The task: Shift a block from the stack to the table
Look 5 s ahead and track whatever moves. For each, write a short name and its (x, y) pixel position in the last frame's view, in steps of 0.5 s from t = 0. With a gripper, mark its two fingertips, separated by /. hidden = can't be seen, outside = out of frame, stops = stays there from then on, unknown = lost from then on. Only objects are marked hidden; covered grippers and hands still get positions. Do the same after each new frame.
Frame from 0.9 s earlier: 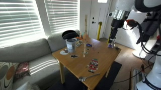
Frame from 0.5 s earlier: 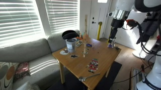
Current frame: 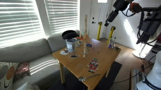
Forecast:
long light wooden block: (86, 20) (86, 20) (86, 20) (86, 20) (86, 20) (86, 20) (86, 20) (86, 18) (88, 13) (89, 10) (95, 24)
gripper: (106, 22)/(105, 26) (101, 8)/(100, 11) (100, 10)/(99, 13) (95, 12)/(94, 13) (90, 13)/(88, 13) (88, 14)/(86, 15) (86, 17)/(85, 17) (86, 6)/(85, 6) (89, 1)/(88, 1) (90, 6)/(88, 6) (95, 21)/(94, 22)

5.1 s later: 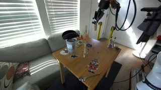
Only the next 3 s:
long light wooden block: (96, 26) (101, 38) (98, 37) (93, 41) (90, 44) (90, 45) (89, 47)
gripper: (96, 24)/(95, 24) (101, 37)/(100, 37) (99, 35)/(97, 35) (91, 37)/(90, 38) (91, 43)/(89, 43) (91, 44)/(89, 45) (92, 42)/(88, 44)

